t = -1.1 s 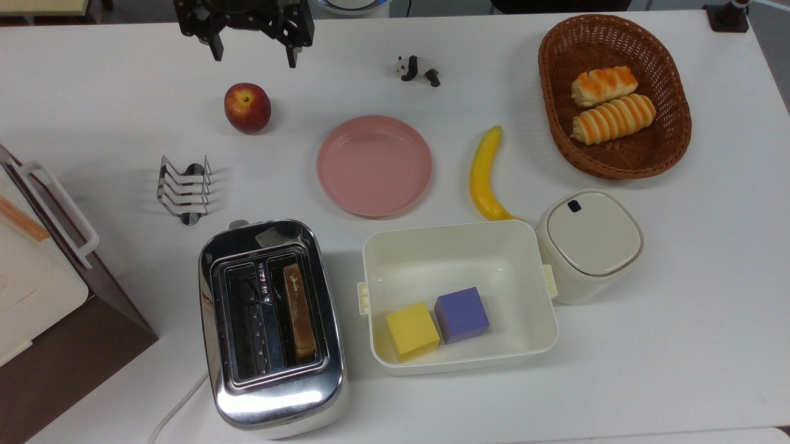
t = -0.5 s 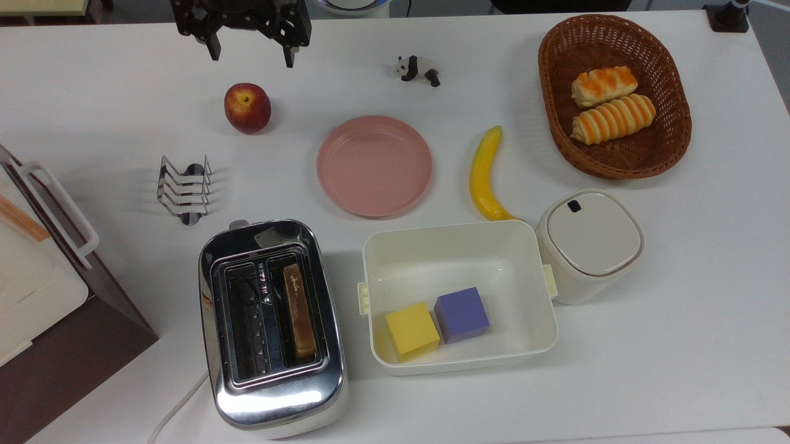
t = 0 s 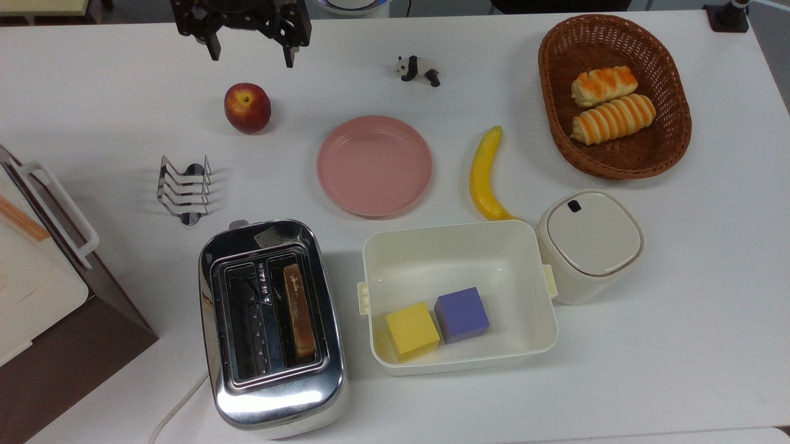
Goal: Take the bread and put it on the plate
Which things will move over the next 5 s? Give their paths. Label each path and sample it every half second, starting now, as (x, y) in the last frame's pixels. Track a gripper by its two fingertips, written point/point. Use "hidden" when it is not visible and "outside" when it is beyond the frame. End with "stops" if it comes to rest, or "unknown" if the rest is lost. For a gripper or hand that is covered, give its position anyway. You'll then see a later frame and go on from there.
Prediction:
slice of toast bread: (300, 310) (300, 310) (300, 310) (300, 310) (300, 310) (300, 310) (293, 310) (270, 300) (253, 257) (291, 212) (323, 172)
gripper: (220, 57)/(287, 64) (220, 58)/(288, 64) (217, 98)/(288, 103) (229, 197)/(301, 201) (272, 269)/(342, 272) (269, 294)/(320, 297) (296, 298)/(306, 298) (253, 274)/(263, 276) (242, 217)/(252, 219) (279, 180)/(287, 181) (319, 139)/(326, 139)

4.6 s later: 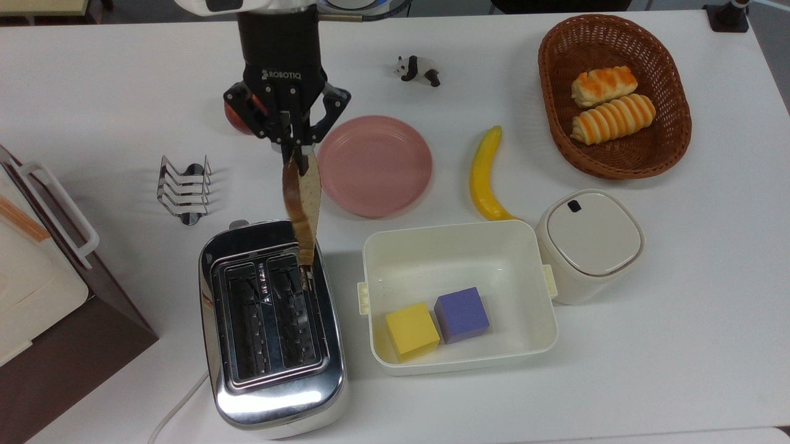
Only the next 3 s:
slice of toast bread: (302, 203) (330, 161) (365, 133) (405, 135) (410, 147) (399, 164) (399, 173)
pink plate: (374, 166) (374, 166) (374, 166) (377, 165) (391, 166) (401, 169) (400, 170)
gripper: (291, 172)/(299, 173) (325, 132)/(332, 132) (353, 121)/(359, 120) (399, 125)/(405, 124) (404, 138)/(424, 136) (369, 138)/(425, 132) (350, 126)/(410, 122)

